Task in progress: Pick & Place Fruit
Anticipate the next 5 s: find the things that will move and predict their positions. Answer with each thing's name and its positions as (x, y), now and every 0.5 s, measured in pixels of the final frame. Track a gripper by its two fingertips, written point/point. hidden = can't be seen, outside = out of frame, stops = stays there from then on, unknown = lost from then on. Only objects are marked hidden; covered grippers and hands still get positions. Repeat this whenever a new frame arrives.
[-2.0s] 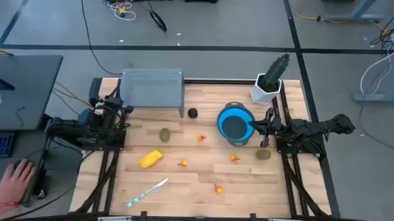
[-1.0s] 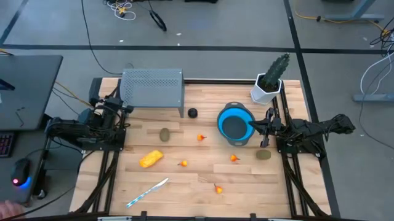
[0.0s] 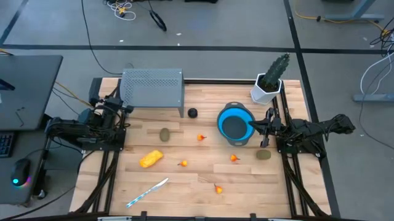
robot's left gripper: (117, 87)/(119, 88) (117, 87)/(119, 88) (117, 87)/(119, 88) (117, 87)/(119, 88) (118, 87)/(120, 87) (132, 90)/(133, 91) (147, 104)/(148, 105) (158, 115)/(158, 116) (158, 105)/(158, 106) (162, 102)/(162, 104) (153, 108)/(154, 110)
robot's right gripper: (248, 123)/(248, 122) (248, 123)/(248, 122) (248, 123)/(248, 122) (248, 123)/(248, 122) (248, 123)/(248, 122) (248, 123)/(248, 122) (248, 122)/(248, 122) (249, 121)/(249, 121) (245, 118)/(245, 118) (228, 125)/(228, 125) (219, 137)/(220, 134)

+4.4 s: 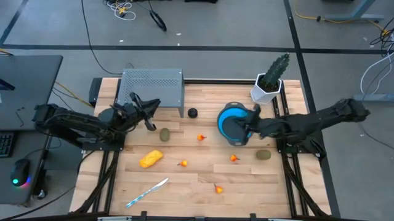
blue and gray collapsible bowl: (236, 124) (236, 124) (236, 124) (237, 124) (238, 123) (239, 123) (236, 124) (221, 132) (213, 140) (210, 140) (206, 142)
robot's left gripper: (160, 100)/(161, 102) (156, 106)/(156, 108) (152, 111)/(152, 112) (153, 111)/(153, 113) (153, 112)/(154, 114) (153, 112)/(154, 114) (155, 113)/(155, 115) (164, 127)/(164, 131) (184, 136)/(182, 148) (198, 151)/(194, 163) (200, 147)/(197, 159)
robot's right gripper: (231, 120)/(231, 120) (219, 137)/(220, 136) (216, 133)/(221, 128) (219, 132)/(224, 127) (224, 134)/(228, 129) (229, 135)/(231, 133) (228, 139)/(228, 139) (220, 153)/(220, 152) (219, 155)/(219, 155) (217, 154)/(217, 154) (213, 157)/(213, 157)

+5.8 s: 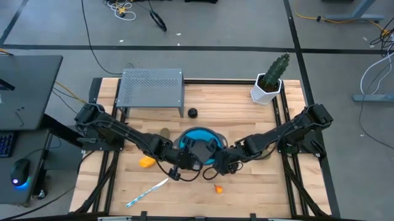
blue and gray collapsible bowl: (201, 145) (197, 142) (197, 136) (192, 123) (176, 102) (161, 81) (151, 78) (143, 79) (136, 79) (133, 80) (133, 82)
robot's left gripper: (195, 156)/(194, 157) (193, 155)/(193, 155) (193, 152)/(193, 152) (191, 132)/(191, 132) (173, 105)/(173, 105) (167, 95)/(167, 96) (160, 93)/(161, 94) (147, 90)/(147, 90) (145, 88)/(146, 89) (142, 90)/(142, 90) (143, 91)/(145, 94)
robot's right gripper: (210, 159)/(210, 158) (209, 153)/(205, 148) (216, 143)/(215, 135) (230, 144)/(231, 134) (224, 143)/(226, 134) stops

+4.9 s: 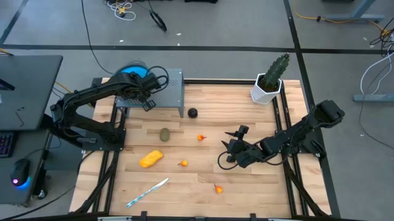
robot's left gripper: (144, 91)/(145, 93) (144, 91)/(148, 96) (148, 87)/(154, 93) (161, 121)/(165, 127) (158, 134)/(164, 142) (157, 135)/(165, 143) (157, 131)/(169, 138) (157, 132)/(170, 137) (160, 132)/(172, 136) (158, 131)/(167, 135) (166, 133)/(173, 137)
robot's right gripper: (222, 141)/(225, 132) (222, 141)/(225, 132) (221, 141)/(225, 133) (219, 144)/(223, 135) (213, 146)/(216, 136) (214, 122)/(220, 112) (215, 121)/(220, 111) (217, 119)/(223, 109) (217, 123)/(222, 113) stops

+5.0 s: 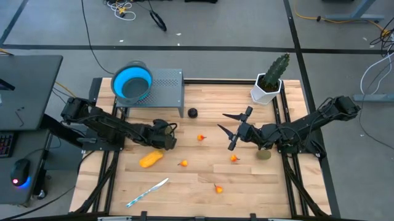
robot's left gripper: (166, 133)/(173, 137) (172, 112)/(179, 119) (133, 81)/(143, 85) (128, 73)/(138, 77) (128, 74)/(140, 79) (141, 77)/(155, 84) (161, 119)/(170, 131) (152, 155)/(159, 169) (153, 152)/(159, 166) (156, 152)/(163, 165) (152, 148)/(159, 161)

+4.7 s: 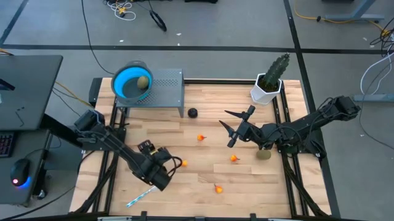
oblong yellow fruit: (151, 158) hidden hidden hidden (153, 157) (155, 158) (158, 153) (161, 125) (150, 94) (137, 78) hidden
robot's left gripper: (154, 150)/(161, 163) (145, 150)/(153, 162) (146, 156)/(154, 166) (145, 156)/(154, 165) (145, 155)/(154, 164) (147, 156)/(153, 163) (151, 159)/(157, 166) (154, 132)/(160, 140) (140, 91)/(148, 98) (126, 81)/(136, 86) (123, 82)/(133, 87)

